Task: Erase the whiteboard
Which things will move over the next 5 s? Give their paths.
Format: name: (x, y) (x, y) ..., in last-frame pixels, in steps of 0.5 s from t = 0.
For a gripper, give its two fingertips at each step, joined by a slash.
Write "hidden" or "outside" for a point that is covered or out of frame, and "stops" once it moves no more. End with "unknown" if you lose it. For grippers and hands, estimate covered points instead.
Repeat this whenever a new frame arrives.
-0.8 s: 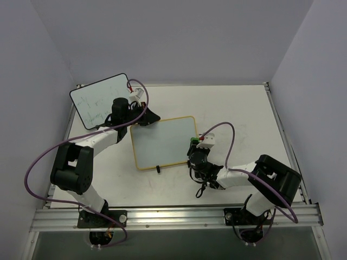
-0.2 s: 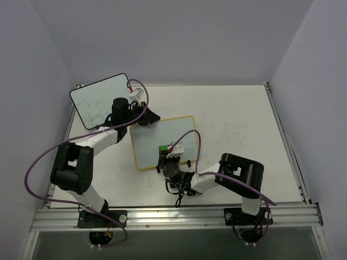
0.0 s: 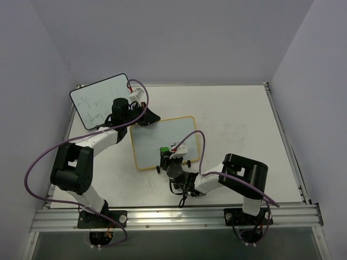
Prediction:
green eraser: (164, 151) (184, 143) (174, 145) (168, 151) (179, 150) (195, 144) (211, 128) (209, 127) hidden (225, 118) (226, 119)
left gripper: (159, 120)/(160, 118) (159, 120)/(160, 118) (159, 120)/(160, 118) (159, 120)/(160, 118) (159, 120)/(160, 118) (159, 120)/(160, 118) (159, 120)/(160, 118) (158, 117)/(159, 114) (154, 111)/(154, 108) (147, 107)/(148, 105) (143, 109)/(144, 106)
right gripper: (160, 152)/(168, 152) (181, 143)/(188, 144) (171, 146)/(178, 147) (164, 152)/(171, 153) (176, 150)/(183, 152) (192, 143)/(199, 145) (208, 128)/(215, 130) (206, 127)/(213, 129) (214, 120)/(221, 121) (220, 114)/(227, 117) (217, 114)/(229, 118)

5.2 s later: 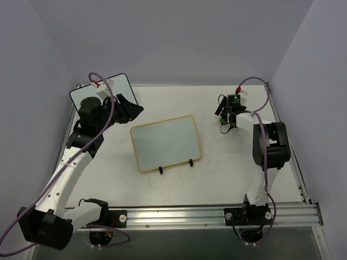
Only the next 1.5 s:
right gripper: (215, 114)/(230, 118) (217, 102)/(228, 108) (221, 113)/(232, 118) (223, 113)/(234, 119)

